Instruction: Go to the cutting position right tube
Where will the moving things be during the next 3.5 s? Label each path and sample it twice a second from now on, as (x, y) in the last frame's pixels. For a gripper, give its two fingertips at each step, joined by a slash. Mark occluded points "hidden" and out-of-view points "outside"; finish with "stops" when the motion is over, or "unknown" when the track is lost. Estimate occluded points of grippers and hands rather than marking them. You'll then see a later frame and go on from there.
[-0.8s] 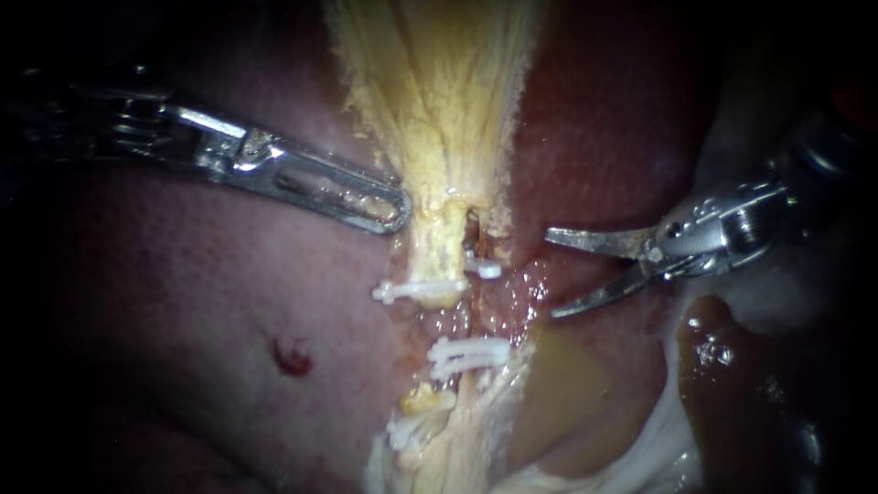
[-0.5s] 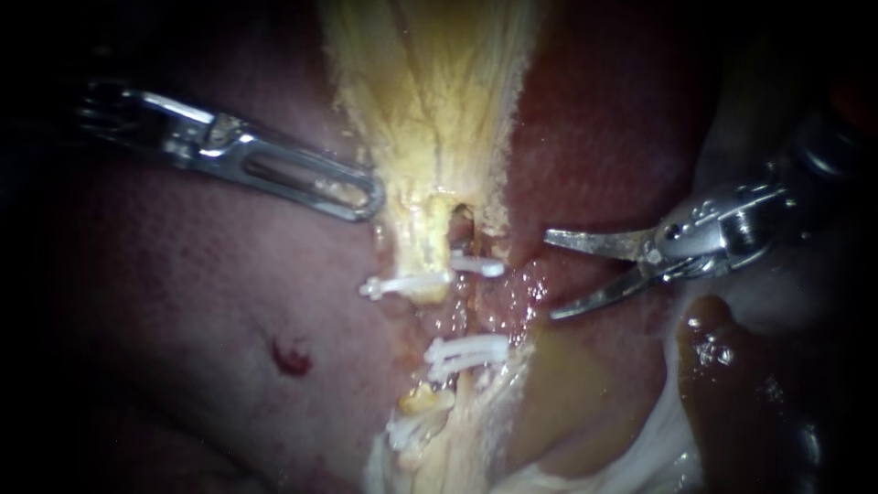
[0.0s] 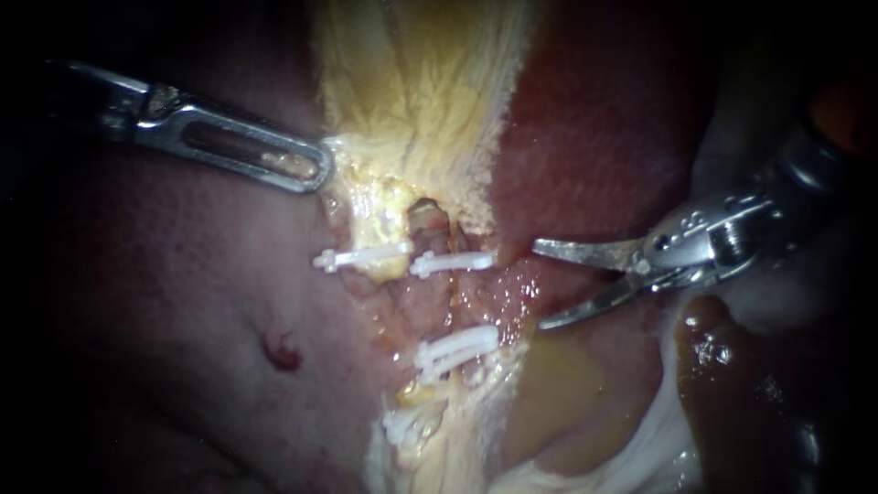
thin reddish tube: (451, 285) (451, 285) (453, 285) (447, 287) (441, 288) (436, 289) stops
white surgical clip: (453, 262) (453, 262) (458, 262) (448, 269) (438, 273) (434, 271) stops
pair of white surgical clips: (457, 351) (458, 353) (457, 353) (448, 360) (441, 366) stops
right gripper: (534, 246)/(539, 327) (483, 273)/(494, 344) (457, 269)/(442, 328) (419, 291)/(423, 354) (385, 307)/(405, 373) (366, 304)/(390, 369) (355, 310)/(381, 376) (354, 314)/(380, 383)

